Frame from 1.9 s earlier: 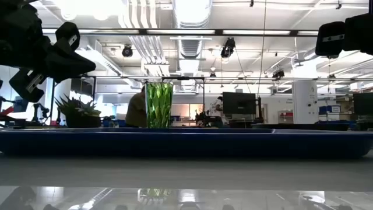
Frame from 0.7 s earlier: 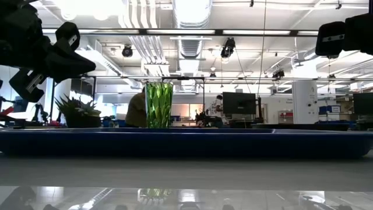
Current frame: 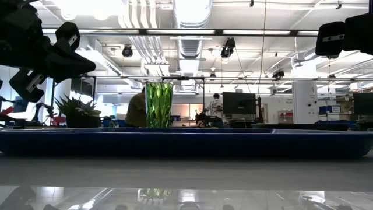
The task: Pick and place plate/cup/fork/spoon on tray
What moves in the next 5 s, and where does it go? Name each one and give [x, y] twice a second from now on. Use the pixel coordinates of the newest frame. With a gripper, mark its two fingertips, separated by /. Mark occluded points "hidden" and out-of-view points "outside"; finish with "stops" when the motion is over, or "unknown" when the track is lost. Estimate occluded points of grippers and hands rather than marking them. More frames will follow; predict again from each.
robot's left gripper: [92, 69]/[92, 69] [92, 69]/[92, 69] [92, 69]/[92, 69] [92, 69]/[92, 69] [92, 69]/[92, 69] [95, 58]/[95, 58] [96, 57]/[96, 57] [96, 57]/[96, 57] [96, 57]/[96, 57] [96, 58]/[96, 58] [91, 51]/[91, 51]
robot's right gripper: [355, 29]/[352, 30] [355, 29]/[352, 30] [355, 29]/[352, 30] [355, 29]/[352, 30] [355, 29]/[352, 30] [348, 6]/[345, 7] [333, 2]/[330, 3] [333, 1]/[330, 3] [333, 1]/[330, 3] [329, 4]/[327, 5] [310, 17]/[308, 18]

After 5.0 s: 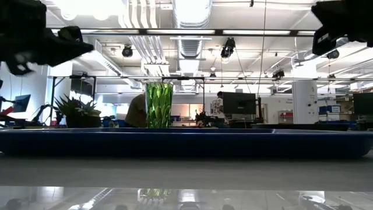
green faceted cup: [159, 107] [159, 107] [159, 107] [159, 107] [159, 107] [159, 107] [159, 107] [159, 107] [159, 107] [159, 107] [157, 93]
robot's left gripper: [91, 51]/[91, 51] outside outside outside [146, 19]/[146, 19] [155, 24]/[155, 24] [159, 50]/[159, 50] [159, 63]/[159, 60] [160, 73]/[159, 70] [159, 86]/[159, 86] [155, 90]/[155, 90]
robot's right gripper: [310, 17]/[308, 18] [298, 18]/[298, 19] [297, 8]/[296, 9] [286, 8]/[286, 9] [272, 4]/[272, 5] [272, 26]/[272, 27] [272, 21]/[272, 21] stops

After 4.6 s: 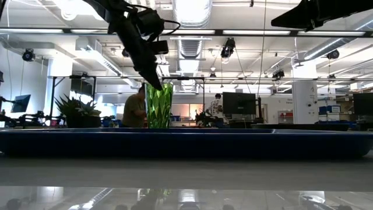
green faceted cup: [159, 107] [156, 88] [147, 71] [128, 68] [122, 88] [124, 96] [128, 101] stops
robot's left gripper: [157, 88]/[157, 88] [155, 86]/[155, 86] [151, 41]/[151, 41] [123, 45]/[123, 45] [127, 64]/[127, 64] [135, 70]/[135, 69] [131, 77]/[132, 77] stops
robot's right gripper: [272, 21]/[272, 21] [272, 21]/[272, 21] [272, 20]/[272, 20] [272, 20]/[272, 20] [272, 20]/[272, 20] [272, 20]/[272, 20] [272, 19]/[272, 20] [271, 8]/[271, 9] [271, 1]/[272, 1] stops

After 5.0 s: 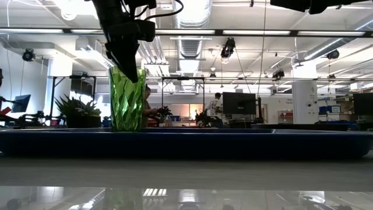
robot's left gripper: [133, 80]/[133, 78] [134, 74]/[136, 71] [133, 42]/[133, 37] [140, 5]/outside [129, 16]/[127, 9] [122, 13]/[121, 6] [119, 10]/[117, 3] stops
robot's right gripper: [271, 1]/[272, 1] [271, 1]/[272, 1] outside [237, 11]/[237, 12] [222, 52]/[223, 52] [219, 91]/[219, 91] [212, 107]/[212, 107] [220, 125]/[222, 124] [224, 134]/[226, 133] [224, 134]/[224, 134] [213, 104]/[213, 104]

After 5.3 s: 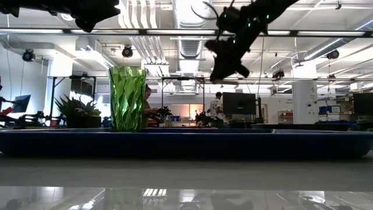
spoon with wooden handle: [218, 82] [217, 69] [250, 100] [264, 117] [272, 127] [278, 134] stops
robot's right gripper: [212, 79]/[213, 79] [208, 63]/[209, 65] [241, 105]/[243, 105] [267, 123]/[270, 123] [277, 134]/[280, 134] [278, 143]/[285, 142] [278, 123]/[298, 121] [271, 96]/[283, 96] [296, 106]/[296, 106] [301, 133]/[301, 133] [297, 135]/[297, 135]

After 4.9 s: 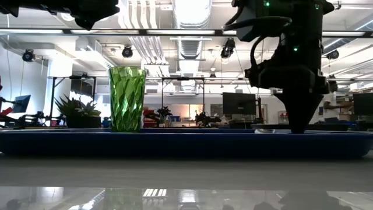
robot's left gripper: [118, 9]/[116, 2] [118, 9]/[116, 2] [118, 9]/[116, 2] [118, 9]/[116, 2] [122, 13]/[119, 4] outside outside outside outside outside outside
robot's right gripper: [296, 135]/[296, 135] [293, 133]/[293, 133] [295, 135]/[295, 135] [293, 134]/[293, 134] [256, 80]/[256, 80] [249, 49]/[249, 49] [256, 9]/[256, 9] stops

